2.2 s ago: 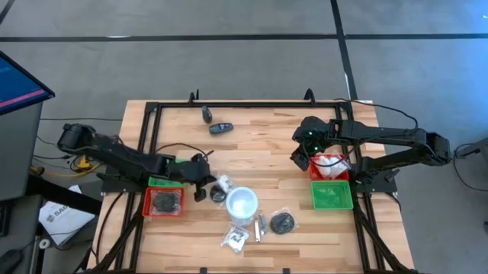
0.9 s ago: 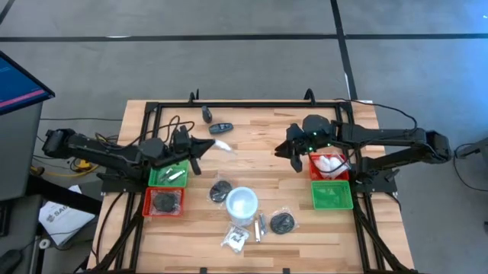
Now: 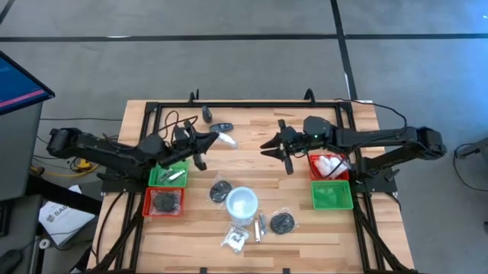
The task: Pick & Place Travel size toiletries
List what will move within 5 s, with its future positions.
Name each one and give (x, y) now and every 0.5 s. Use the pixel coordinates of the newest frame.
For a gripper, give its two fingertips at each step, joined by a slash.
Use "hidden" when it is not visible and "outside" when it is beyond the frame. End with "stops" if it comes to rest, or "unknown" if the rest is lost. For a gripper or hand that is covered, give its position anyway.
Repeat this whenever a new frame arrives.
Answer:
small white toiletry in clear bag: (227, 140) (242, 138) (244, 137) (245, 135) (245, 136) (245, 136) (245, 137) (256, 140) (276, 146) (295, 152) (308, 157)
robot's left gripper: (219, 133)/(219, 133) (236, 131)/(236, 131) (238, 131)/(238, 131) (238, 131)/(238, 131) (238, 131)/(238, 131) (238, 131)/(238, 131) (238, 132)/(238, 132) (238, 132)/(239, 136) (239, 136)/(241, 141) stops
robot's right gripper: (259, 153)/(259, 149) (255, 155)/(255, 150) (255, 154)/(255, 145) (256, 153)/(256, 145) (254, 145)/(255, 138) (254, 141)/(254, 137) (254, 140)/(254, 140) (256, 140)/(256, 140) (273, 143)/(273, 143) (294, 151)/(294, 151) (311, 160)/(311, 160)

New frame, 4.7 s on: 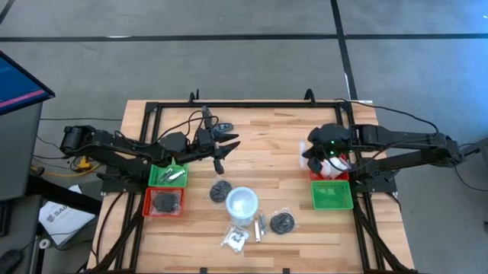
small white toiletry in clear bag: (303, 154) (311, 159) (323, 161) stops
robot's left gripper: (239, 136)/(241, 142) (239, 136)/(241, 142) (239, 137)/(241, 142) (240, 138)/(241, 143) (240, 138)/(241, 143) (240, 138)/(241, 143) (240, 138)/(241, 143) (240, 138)/(241, 143) (240, 140)/(241, 146) (235, 150)/(237, 155) (224, 161)/(225, 166)
robot's right gripper: (302, 155)/(302, 155) (315, 161)/(315, 161) (327, 163)/(327, 163) (331, 167)/(331, 167) (329, 169)/(329, 169) (325, 166)/(325, 166) (330, 168)/(330, 168) (328, 167)/(329, 166) (324, 170)/(329, 165) (319, 165)/(325, 159) (316, 161)/(320, 155)

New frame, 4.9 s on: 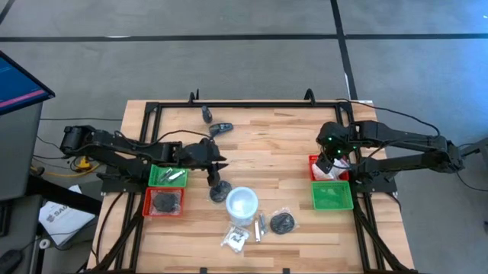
black round item in clear bag: (220, 191) (220, 191) (220, 191) (220, 192) (220, 193) (221, 197) (222, 199) (221, 200) (222, 182) (221, 167) (214, 169)
robot's left gripper: (227, 160)/(228, 164) (215, 167)/(217, 171) (214, 167)/(217, 171) (217, 171)/(220, 176) (217, 176)/(220, 180) (216, 181)/(218, 185) (216, 188)/(216, 188) (219, 184)/(219, 184) (219, 173)/(219, 173) (219, 163)/(219, 163) (219, 159)/(219, 159)
robot's right gripper: (316, 162)/(320, 156) (311, 159)/(315, 153) (308, 158)/(311, 152) (307, 157)/(310, 151) stops

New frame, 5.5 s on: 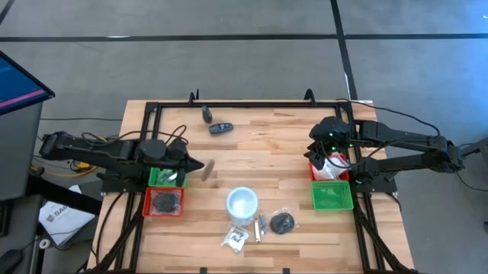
black round item in clear bag: (207, 170) (197, 179) (185, 189) (177, 196) (170, 201) stops
robot's left gripper: (205, 166)/(205, 166) (193, 172)/(193, 172) (181, 179)/(181, 179) (169, 184)/(169, 184) (155, 192)/(155, 192) (148, 191)/(148, 191) (153, 188)/(153, 188) (152, 183)/(155, 186) (160, 174)/(166, 178) (180, 170)/(184, 175) (183, 167)/(187, 173)
robot's right gripper: (303, 155)/(306, 149) (302, 155)/(305, 149) (302, 155)/(305, 149) (302, 155)/(305, 148) (301, 154)/(304, 148) (301, 154)/(304, 148) (300, 153)/(303, 147) (300, 153)/(303, 147) (299, 165)/(301, 158) (294, 193)/(294, 185) (282, 206)/(282, 198)

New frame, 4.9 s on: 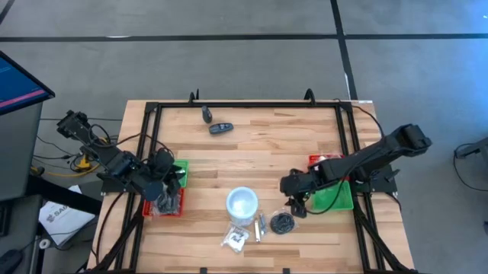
robot's right gripper: (285, 204)/(285, 197) (273, 215)/(274, 207) (264, 222)/(265, 215) (262, 223)/(264, 217) (261, 221)/(262, 215) (262, 218)/(262, 217) (265, 215)/(265, 215) (266, 218)/(266, 216) (262, 220)/(264, 213) (258, 221)/(260, 213) (256, 222)/(258, 216)

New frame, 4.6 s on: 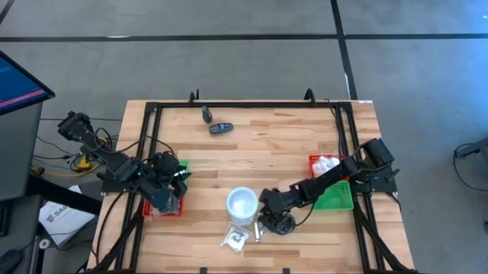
black round item in clear bag: (283, 223) (286, 221) (288, 219) stops
grey metal nail clipper: (262, 224) (263, 220) (264, 217) (264, 215) (263, 215) (262, 215) (262, 215) (262, 215) (262, 215) (261, 211) (259, 208)
robot's right gripper: (258, 221)/(261, 214) (254, 223)/(255, 219) (258, 223)/(258, 223) (257, 210)/(257, 210) (258, 200)/(258, 200) (262, 211)/(263, 206) (262, 214)/(263, 204) (261, 215)/(261, 205) (263, 214)/(263, 205) (261, 217)/(261, 208) (261, 212)/(261, 206)

